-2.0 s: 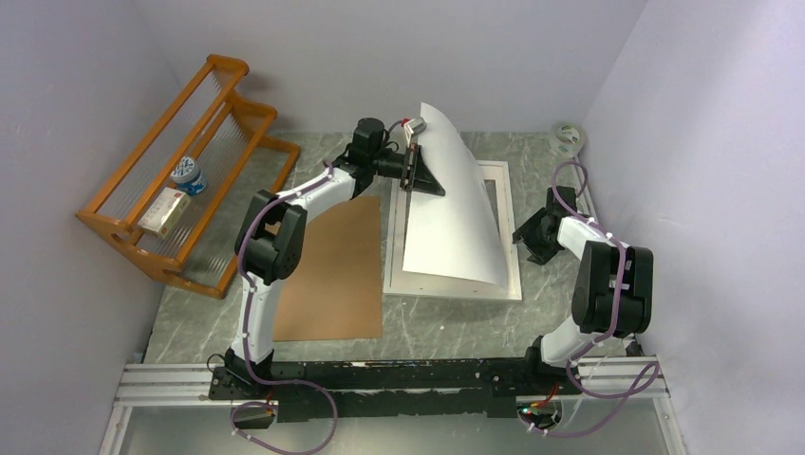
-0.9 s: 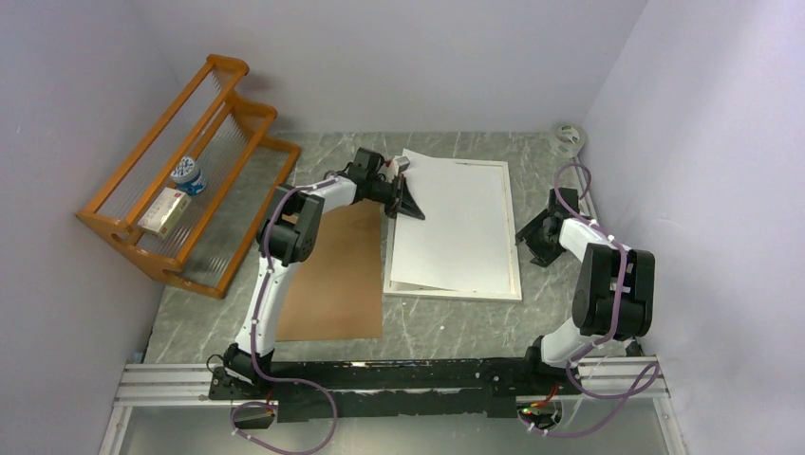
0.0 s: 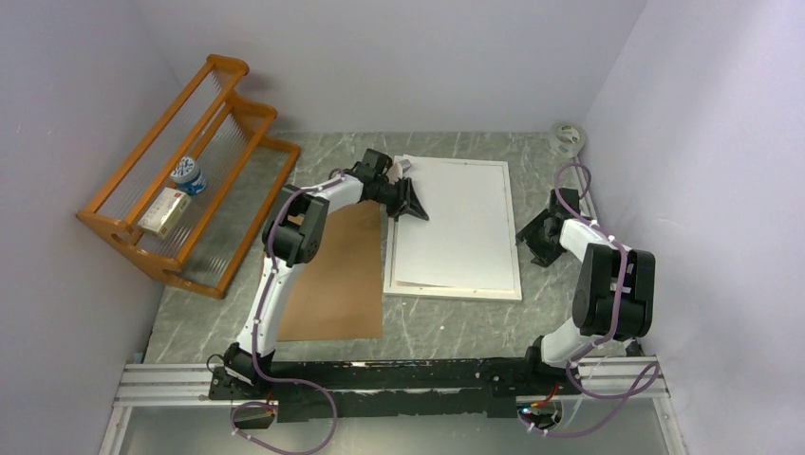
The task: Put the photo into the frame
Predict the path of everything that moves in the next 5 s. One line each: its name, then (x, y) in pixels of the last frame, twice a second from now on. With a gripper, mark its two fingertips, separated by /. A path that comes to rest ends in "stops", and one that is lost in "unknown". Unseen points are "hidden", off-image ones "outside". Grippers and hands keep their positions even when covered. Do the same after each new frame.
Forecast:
robot's left gripper: (423, 223)/(428, 219) (412, 220)/(435, 210) (391, 215)/(419, 209) (379, 218)/(406, 210) (388, 230)/(409, 222) (381, 226)/(404, 218) (314, 219)/(344, 211) (254, 256)/(284, 241) (251, 246)/(281, 233) (252, 245)/(282, 232) (261, 249)/(291, 241)
robot's right gripper: (519, 244)/(534, 260) (519, 244)/(534, 260) (519, 244)/(536, 260) (506, 239)/(523, 255) (500, 233)/(515, 248) (508, 224)/(523, 239) (434, 214)/(453, 225) (348, 234)/(369, 241) (361, 238)/(384, 245) (366, 235)/(390, 241) (366, 233)/(390, 239)

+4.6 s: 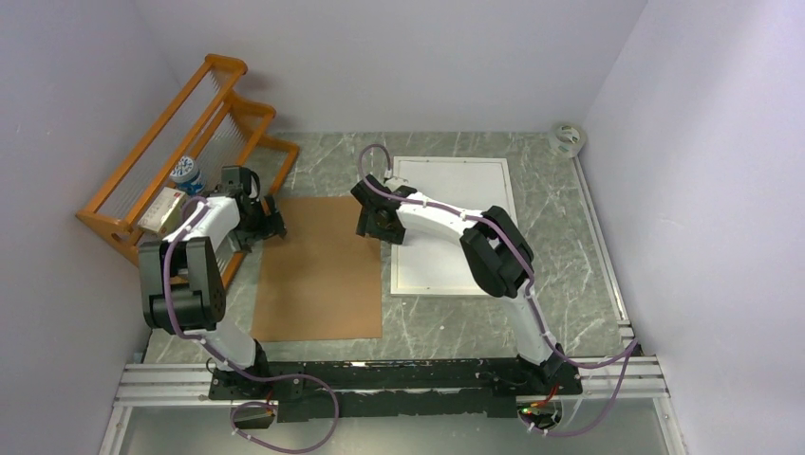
brown backing board: (322, 268) (322, 268) (322, 268) (322, 268) (323, 266) (340, 266) stops
robot's left gripper: (252, 250)/(282, 237) (261, 251)/(291, 243) (263, 256)/(293, 249) (265, 256)/(293, 249) (266, 256)/(293, 249) (284, 254)/(311, 249) stops
robot's right gripper: (366, 234)/(390, 240) (367, 231)/(390, 238) (367, 229)/(390, 236) (359, 227)/(379, 237) (359, 222)/(378, 232) (349, 201)/(366, 210) (362, 236)/(383, 243) (380, 245)/(405, 250) (377, 247)/(401, 253) (378, 244)/(400, 253) (379, 236)/(398, 246)

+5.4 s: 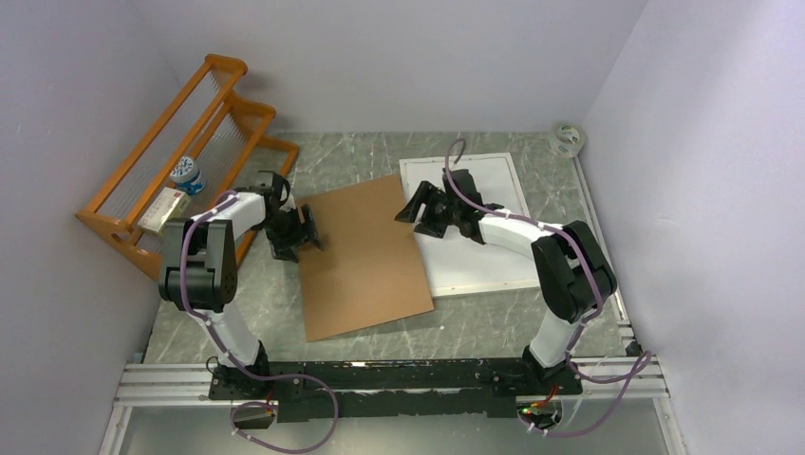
white photo sheet: (469, 222) (469, 222) (469, 222) (469, 222) (469, 222) (469, 222) (469, 222) (469, 222) (469, 222) (459, 225) (426, 231)
white picture frame: (469, 224) (469, 224) (469, 224) (469, 224) (469, 224) (469, 224) (469, 224) (469, 224) (469, 224) (459, 226) (426, 231)
brown backing board: (358, 256) (373, 257) (379, 258) (377, 253) (376, 249) (379, 238) (438, 183) (523, 153) (545, 171) (526, 177) (470, 177)
robot's left gripper: (301, 261)/(324, 249) (318, 263)/(339, 250) (318, 263)/(339, 250) (318, 263)/(339, 250) (317, 262)/(339, 249) (317, 260)/(339, 247) (323, 231)/(347, 218) (388, 225)/(405, 220) (401, 228)/(415, 227) (401, 229)/(410, 229) (355, 240)/(365, 238)
robot's right gripper: (395, 218)/(412, 228) (412, 222)/(433, 231) (414, 232)/(438, 240) (408, 230)/(430, 238) (391, 222)/(402, 228) (400, 228)/(400, 228) (465, 166)/(466, 167) (539, 165)/(540, 166) (552, 183)/(552, 183) (550, 187)/(551, 187) (499, 176)/(499, 176)

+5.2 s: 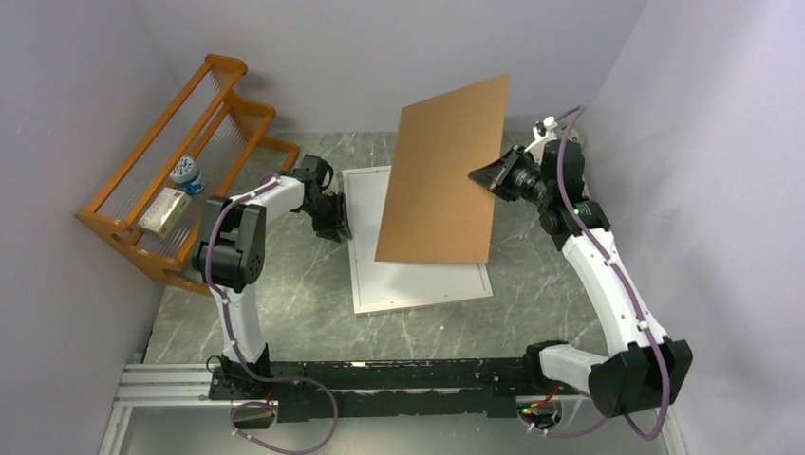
brown backing board: (443, 177) (428, 190) (422, 196) (416, 206) (410, 210) (405, 212) (402, 217) (402, 222) (400, 224) stops
robot's left gripper: (341, 240)/(352, 237) (341, 239)/(353, 234) (348, 247)/(355, 245) (343, 244)/(347, 243) (333, 237)/(345, 233) (323, 230)/(333, 227) (327, 241)/(336, 238) stops
robot's right gripper: (472, 174)/(472, 174) (454, 185)/(454, 185) (452, 181)/(452, 182) (447, 189)/(448, 189) (439, 197)/(440, 197) (434, 199)/(434, 199) (431, 203)/(431, 203) (432, 211)/(432, 211) (430, 214)/(432, 216) (423, 217)/(435, 227) (426, 226)/(445, 236)

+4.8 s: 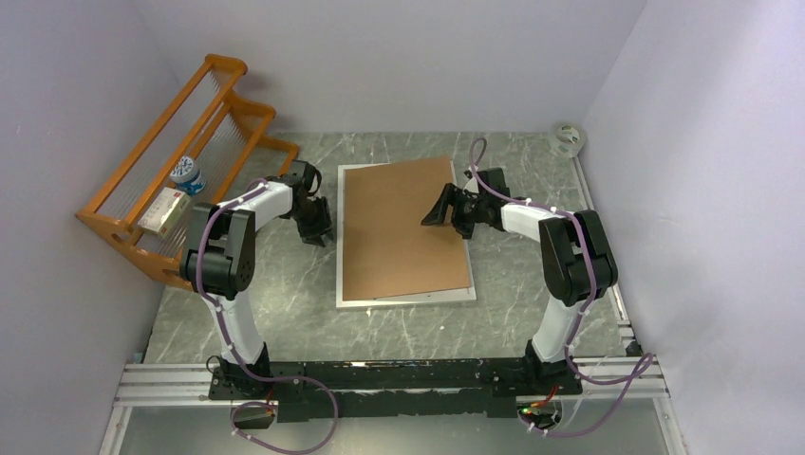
robot's right gripper: (423, 222)/(440, 233) (432, 228)/(444, 234) (429, 224)/(447, 231) (432, 224)/(444, 229) (426, 212)/(427, 213) (425, 209)/(425, 209) (428, 214)/(434, 217) (433, 211)/(450, 215) (443, 226)/(456, 229) (442, 237)/(454, 240) (446, 238)/(459, 242)

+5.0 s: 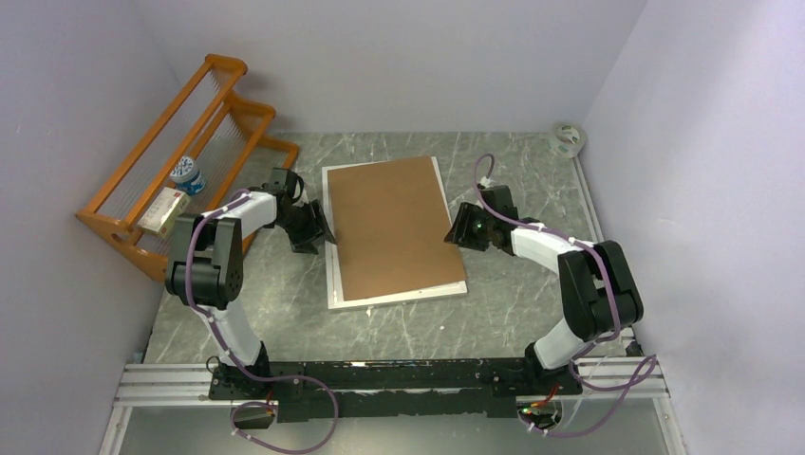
white picture frame: (389, 233) (389, 233) (389, 233) (389, 233) (389, 233) (389, 241) (389, 250) (390, 256) stops
brown backing board: (391, 227) (389, 230) (389, 231) (389, 231) (389, 231) (389, 241) (389, 250) (390, 256) stops
robot's left gripper: (318, 251)/(335, 242) (322, 253)/(338, 243) (326, 253)/(341, 242) (320, 233)/(338, 222) (316, 207)/(335, 198) (331, 196)/(346, 187) (361, 194)/(376, 190) (331, 194)/(351, 190) (295, 238)/(319, 230) (299, 271)/(322, 260) (308, 270)/(330, 258)
robot's right gripper: (446, 239)/(459, 243) (446, 246)/(454, 248) (439, 258)/(446, 261) (444, 224)/(461, 230) (443, 206)/(464, 214) (435, 215)/(452, 224) (432, 269)/(449, 279) (456, 240)/(479, 250) (450, 199)/(472, 204) (442, 208)/(462, 211) (440, 208)/(460, 211)

